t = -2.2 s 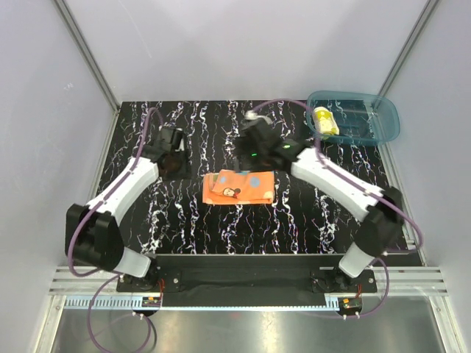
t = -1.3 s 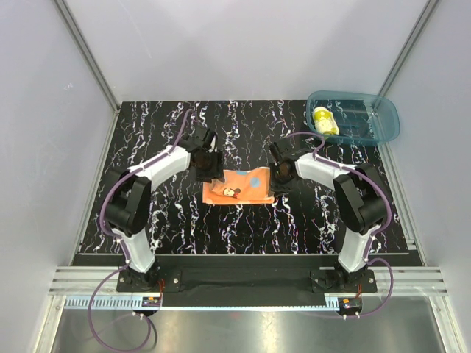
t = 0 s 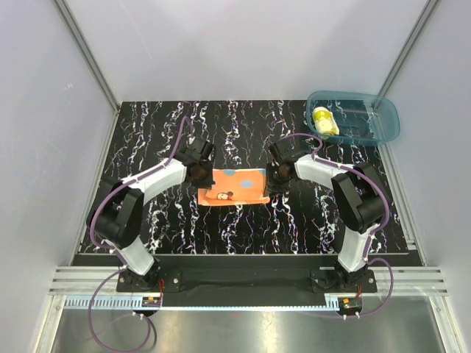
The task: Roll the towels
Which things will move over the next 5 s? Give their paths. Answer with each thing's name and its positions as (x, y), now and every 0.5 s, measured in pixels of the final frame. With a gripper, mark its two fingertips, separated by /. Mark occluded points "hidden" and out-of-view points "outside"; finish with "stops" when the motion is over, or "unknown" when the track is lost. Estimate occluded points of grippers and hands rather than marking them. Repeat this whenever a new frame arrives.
robot's left gripper: (210, 186)/(210, 186) (195, 193)/(204, 192) (203, 190)/(210, 188) (204, 201)/(210, 200) (204, 186)/(210, 185) (201, 166)/(206, 166) (210, 181)/(215, 181) (210, 184)/(215, 184) (209, 180)/(213, 180) (203, 169)/(210, 170) (217, 175)/(229, 179)
robot's right gripper: (265, 195)/(271, 196) (264, 185)/(275, 186) (255, 167)/(255, 167) (261, 181)/(261, 181) (261, 199)/(262, 199) (257, 196)/(264, 197) (239, 201)/(239, 201) (236, 221)/(236, 221) (237, 224)/(239, 225) (239, 220)/(243, 221) (277, 172)/(292, 176)

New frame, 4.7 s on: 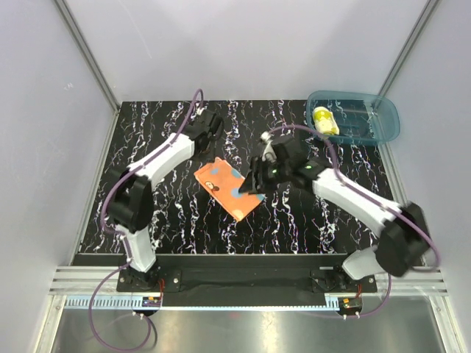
orange towel with blue dots: (230, 189) (230, 189) (230, 189) (230, 189) (229, 188) (228, 186) (226, 185) (230, 187) (239, 198) (243, 201) (242, 202)
robot's left gripper: (200, 160)/(208, 161) (223, 197)/(238, 206) (236, 211)/(248, 222) (240, 212)/(247, 218) (242, 212)/(242, 212) (237, 212)/(237, 212) (235, 212)/(235, 212) (238, 211)/(238, 211) (249, 223)/(249, 223) (261, 224)/(261, 224) (255, 220)/(255, 220)
robot's right gripper: (240, 191)/(249, 192) (289, 176)/(306, 182) (290, 182)/(308, 188) (292, 181)/(308, 187) (268, 187)/(283, 194) (252, 193)/(262, 202) (254, 194)/(255, 195) (259, 195)/(260, 196) (277, 184)/(290, 189) (278, 186)/(289, 189) (273, 193)/(280, 195)

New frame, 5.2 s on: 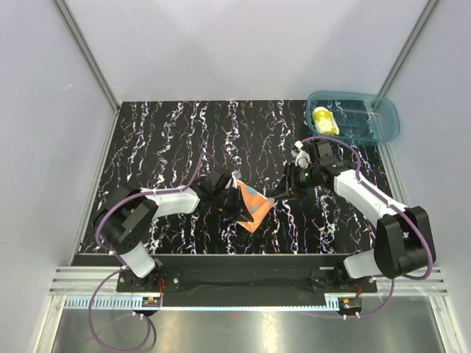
orange towel with blue dots: (241, 201) (240, 200) (240, 200) (240, 200) (240, 199) (240, 199) (240, 198) (242, 196) (246, 193) (247, 191) (251, 201)
robot's left gripper: (253, 220)/(253, 220) (249, 219)/(249, 219) (245, 218)/(246, 218) (228, 214)/(233, 213) (241, 208)/(247, 210) (250, 213)/(259, 220) (246, 216)/(257, 224) (248, 215)/(253, 218) (251, 211)/(254, 213) (252, 210)/(254, 212) (255, 221)/(258, 222)
robot's right gripper: (272, 196)/(276, 198) (257, 207)/(261, 208) (253, 204)/(255, 205) (255, 204)/(257, 204) (255, 204)/(257, 204) (257, 203)/(258, 204) (257, 202)/(259, 203) (256, 199)/(258, 200) (261, 196)/(263, 196) (272, 186)/(277, 187) (286, 179)/(295, 180)

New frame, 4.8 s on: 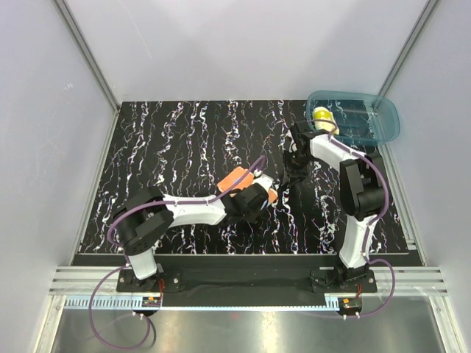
orange towel with blue dots: (247, 192) (255, 212) (250, 213) (242, 208) stops
robot's left gripper: (253, 212)/(255, 213) (260, 231)/(262, 232) (256, 228)/(258, 227) (246, 222)/(247, 221) (241, 221)/(242, 220) (241, 222)/(242, 220) (232, 218)/(238, 213) (231, 204)/(240, 205) (239, 217)/(247, 220) (238, 216)/(249, 221) (240, 218)/(250, 224)
robot's right gripper: (283, 184)/(290, 184) (287, 185)/(299, 187) (282, 192)/(293, 195) (267, 201)/(278, 205) (253, 208)/(267, 211) (249, 208)/(258, 211) stops

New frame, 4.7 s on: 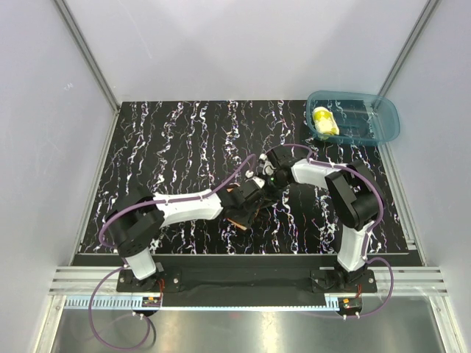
orange towel with blue dots: (238, 207) (240, 205) (242, 203) (244, 200) (245, 196) (246, 197) (253, 212) (251, 217) (246, 213) (242, 212) (241, 212)
robot's left gripper: (239, 218)/(250, 223) (240, 218)/(251, 224) (241, 216)/(250, 222) (242, 215)/(249, 219) (246, 212)/(252, 215) (247, 212)/(252, 215) (253, 226)/(258, 229) (249, 232)/(254, 233) (244, 226)/(248, 224) (241, 226)/(244, 223) (239, 227)/(243, 223)
robot's right gripper: (251, 207)/(257, 208) (249, 206)/(258, 207) (248, 204)/(258, 207) (250, 202)/(264, 205) (261, 195)/(277, 198) (266, 188)/(283, 191) (274, 186)/(292, 187) (274, 179)/(290, 183) (264, 202)/(276, 209) (252, 208)/(262, 214) (247, 210)/(253, 213)

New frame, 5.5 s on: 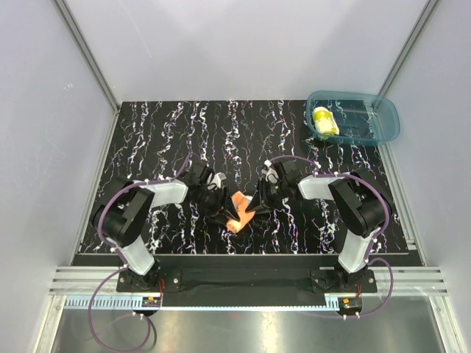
orange towel with blue dots: (238, 212) (238, 212) (239, 212) (240, 211) (242, 208) (243, 203) (245, 199) (246, 200) (246, 202) (241, 200) (238, 199)
robot's left gripper: (230, 224)/(239, 219) (219, 212)/(234, 213) (236, 213)/(251, 221) (236, 219)/(249, 227) (235, 219)/(243, 224) (238, 213)/(243, 216) (242, 209)/(246, 212) (244, 210)/(248, 211) (243, 212)/(247, 213) (237, 209)/(240, 208) (233, 209)/(235, 206)
robot's right gripper: (247, 211)/(250, 212) (248, 211)/(252, 212) (248, 209)/(251, 210) (248, 210)/(252, 211) (247, 209)/(250, 210) (243, 202)/(255, 204) (241, 198)/(255, 199) (248, 188)/(263, 190) (259, 168)/(275, 170) (255, 197)/(269, 203) (239, 199)/(251, 205)

